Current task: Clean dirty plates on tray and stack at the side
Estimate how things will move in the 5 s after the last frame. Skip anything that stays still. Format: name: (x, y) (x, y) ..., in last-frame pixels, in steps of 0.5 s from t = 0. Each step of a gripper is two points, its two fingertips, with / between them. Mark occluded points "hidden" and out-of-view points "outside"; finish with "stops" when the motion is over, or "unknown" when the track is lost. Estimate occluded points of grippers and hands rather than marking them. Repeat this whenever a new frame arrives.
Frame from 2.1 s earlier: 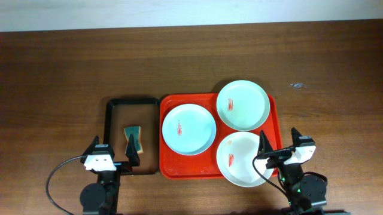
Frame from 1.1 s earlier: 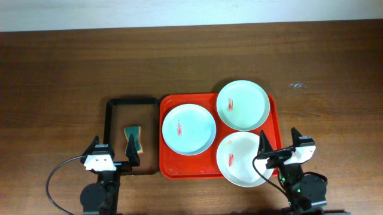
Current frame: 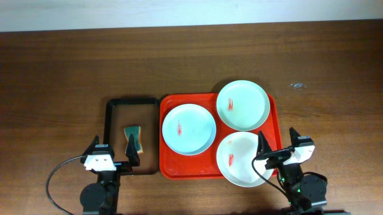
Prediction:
green and yellow sponge: (133, 140) (133, 140) (133, 140) (133, 140) (133, 140) (133, 140) (133, 140) (134, 141) (134, 141) (141, 136) (161, 126)
robot's left gripper: (99, 137)/(130, 135) (94, 133)/(129, 135) (114, 122)/(144, 120) (133, 126)/(137, 125) (128, 127)/(141, 124) (128, 127)/(141, 125) (128, 131)/(140, 128) (127, 134)/(134, 132) (130, 141)/(137, 139) (141, 130)/(141, 130) (162, 121)/(162, 121)
robot's right gripper: (261, 132)/(290, 129) (268, 128)/(298, 125) (242, 120)/(268, 121) (232, 122)/(247, 124) (214, 124)/(226, 124) (210, 129)/(219, 128) (210, 128)/(219, 127) (215, 129)/(215, 129) (215, 129)/(215, 129) (215, 131)/(215, 131) (212, 129)/(219, 130)

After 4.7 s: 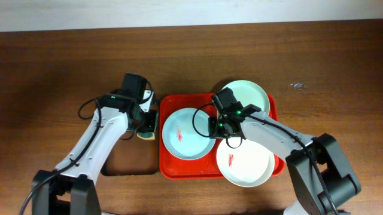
green and yellow sponge: (147, 128) (173, 125) (180, 123) (186, 122) (183, 125) (179, 129) (178, 129) (182, 127) (184, 130) (150, 130) (138, 139)
robot's left gripper: (148, 125)/(148, 125) (172, 124)/(172, 124) (177, 127)/(177, 127) (183, 120)/(183, 120) (189, 130)/(189, 130) (175, 128)/(175, 128) (186, 123)/(186, 123) (193, 130)/(193, 130) (186, 129)/(186, 129) (136, 130)/(136, 130) (155, 137)/(155, 137)

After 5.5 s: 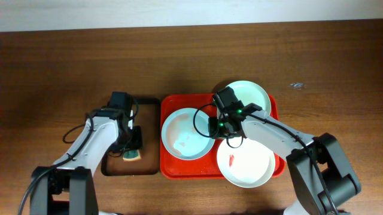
light blue plate: (189, 134) (189, 134) (165, 120) (142, 99) (129, 85) (135, 81) (220, 78) (294, 101) (308, 119) stops
white plate: (246, 159) (246, 159) (246, 159) (246, 159) (246, 159) (246, 159) (246, 159) (246, 159) (246, 159) (246, 159) (228, 153)
robot's left gripper: (126, 148)/(138, 146) (83, 127)/(113, 114) stops
robot's right gripper: (211, 132)/(218, 132) (214, 133)/(214, 133) (203, 113)/(203, 113) (170, 91)/(171, 91) (137, 72)/(137, 72) (136, 70)/(136, 70) (224, 72)/(224, 72) (328, 129)/(328, 129) (299, 128)/(310, 137) (268, 164)/(273, 166) (223, 149)/(223, 149)

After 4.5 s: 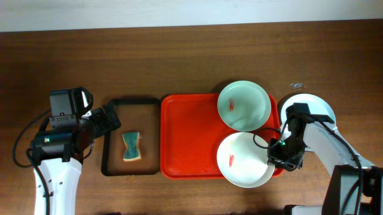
green and yellow sponge: (132, 147) (132, 147) (132, 147) (132, 147) (132, 147) (132, 147) (132, 147) (132, 143) (132, 128) (135, 132) (140, 131)
white plate: (246, 159) (228, 153) (210, 147) (198, 143) stops
robot's left gripper: (83, 128)/(113, 114) (83, 128)/(113, 114) (83, 128)/(113, 114) (83, 128)/(113, 114) (81, 121)/(112, 108) (127, 151)/(138, 149) (129, 145)/(134, 145) (130, 150)/(135, 149) (131, 124)/(131, 124) (135, 133)/(135, 133) (141, 130)/(141, 130)
robot's right gripper: (268, 164)/(273, 166) (223, 149)/(223, 149) (218, 129)/(231, 130) (222, 142)/(229, 143) (224, 145)/(224, 145) stops

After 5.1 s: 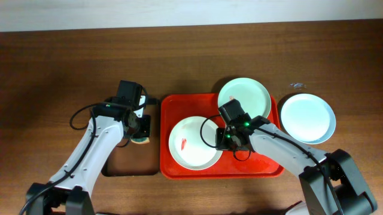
green and yellow sponge: (141, 131) (145, 130) (146, 122) (168, 131) (183, 130) (185, 123) (187, 124) (186, 128) (184, 133) (191, 139) (181, 136)
robot's left gripper: (141, 130)/(141, 130) (145, 129)/(145, 129) (146, 121)/(146, 121) (178, 130)/(178, 130) (187, 140)/(187, 140) (188, 137)/(188, 137) (193, 125)/(193, 125) (198, 141)/(198, 141) (185, 126)/(185, 126) (194, 137)/(194, 137) (184, 141)/(184, 141)

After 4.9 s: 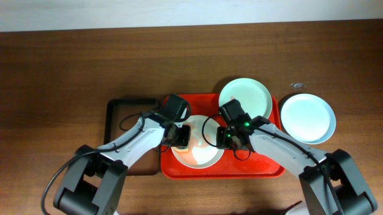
green and yellow sponge: (183, 139) (174, 124) (159, 132) (144, 140) (135, 145) stops
white plate: (197, 142) (197, 142) (197, 142) (197, 142) (197, 142) (197, 142) (197, 142) (182, 121) (162, 103) (143, 87) (135, 70)
robot's left gripper: (183, 141)/(183, 141) (178, 126)/(178, 126) (150, 137)/(150, 137) (149, 141)/(149, 141) (118, 137)/(140, 134) (91, 132)/(120, 120) stops
robot's right gripper: (224, 142)/(224, 142) (224, 142)/(224, 142) (224, 142)/(224, 142) (224, 142)/(224, 142) (223, 142)/(225, 142) (224, 142)/(224, 142) (223, 142)/(225, 142) (221, 122)/(221, 122) (182, 105)/(183, 105) (165, 76)/(166, 76) (150, 64)/(150, 64)

